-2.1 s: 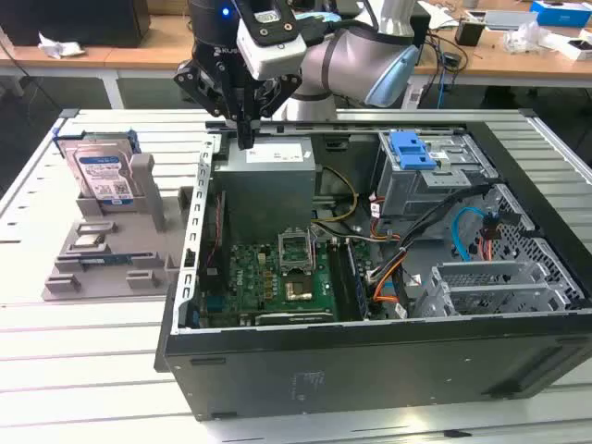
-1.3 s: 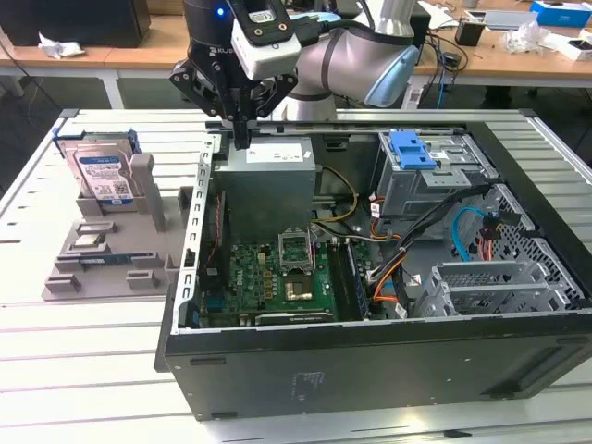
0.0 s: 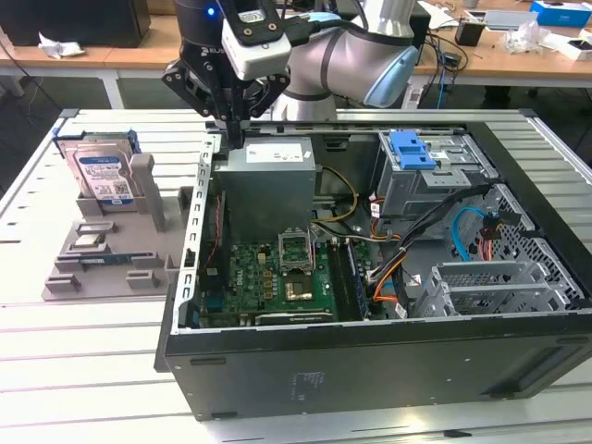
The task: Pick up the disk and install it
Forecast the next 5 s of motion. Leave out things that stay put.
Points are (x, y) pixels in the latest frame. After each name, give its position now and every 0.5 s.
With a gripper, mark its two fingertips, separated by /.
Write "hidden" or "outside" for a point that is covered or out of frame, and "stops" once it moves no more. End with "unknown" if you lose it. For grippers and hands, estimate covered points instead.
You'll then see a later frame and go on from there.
gripper: (240, 145)/(240, 145) (238, 145)/(238, 145) (234, 145)/(234, 145) (227, 145)/(227, 145) (214, 145)/(214, 145) (201, 145)/(201, 145) (192, 145)/(192, 145) (180, 145)/(180, 145) (170, 145)/(170, 145) (156, 145)/(155, 145) (143, 145)/(142, 145)

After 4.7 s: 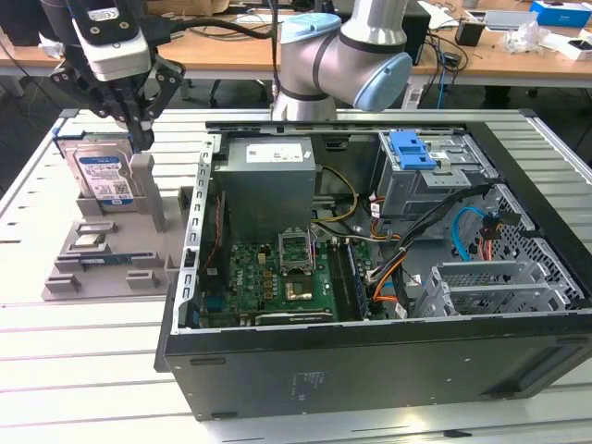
gripper: (151, 145)/(150, 145) (138, 145)/(138, 145) (126, 145)/(126, 145) (118, 146)/(118, 146) (104, 146)/(104, 146) (93, 146)/(92, 146) (80, 146)/(79, 146) (69, 146)/(69, 146) (59, 146)/(59, 146) (50, 146)/(50, 146) (39, 146)/(38, 146)

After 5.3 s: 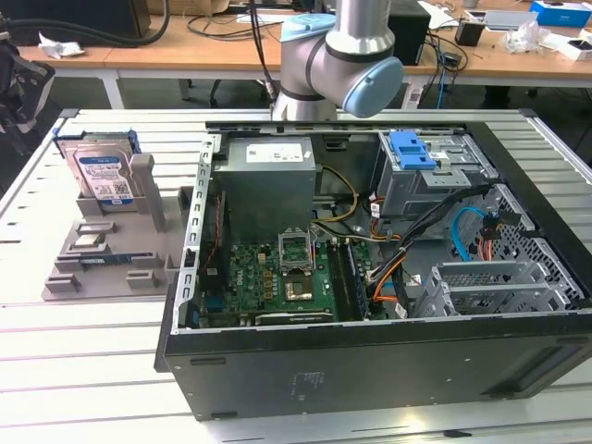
gripper: (33, 146)/(33, 146) (26, 147)/(25, 147) (15, 147)/(15, 147) (6, 147)/(6, 147) outside outside outside outside outside outside outside

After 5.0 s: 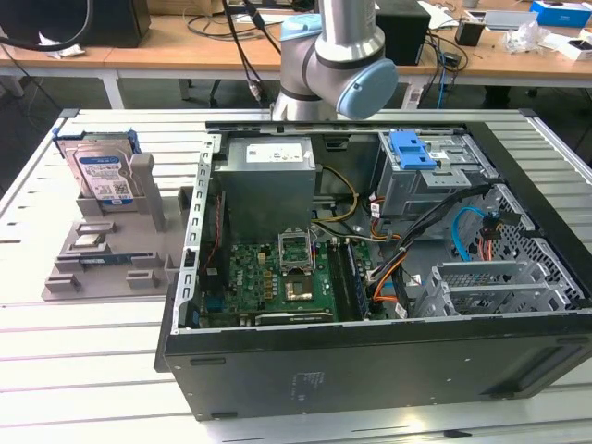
gripper: outside outside outside outside outside outside outside outside (15, 134)/(15, 134) stops

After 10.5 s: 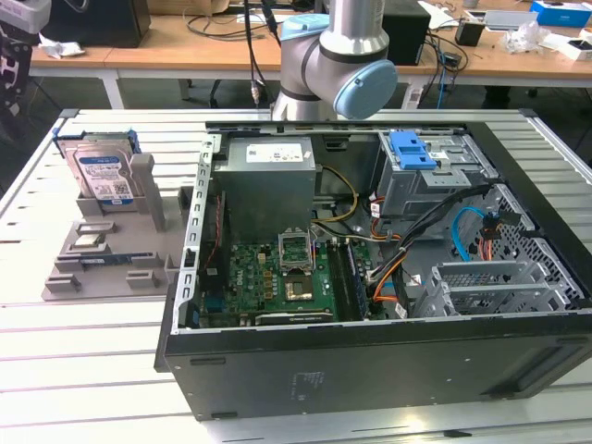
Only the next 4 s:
gripper: (14, 134)/(14, 134) (14, 134)/(14, 134) (14, 134)/(13, 134) (13, 134)/(13, 134) (13, 134)/(13, 134) (13, 134)/(13, 134) (18, 128)/(8, 140) (21, 120)/(2, 145) (22, 120)/(2, 145)

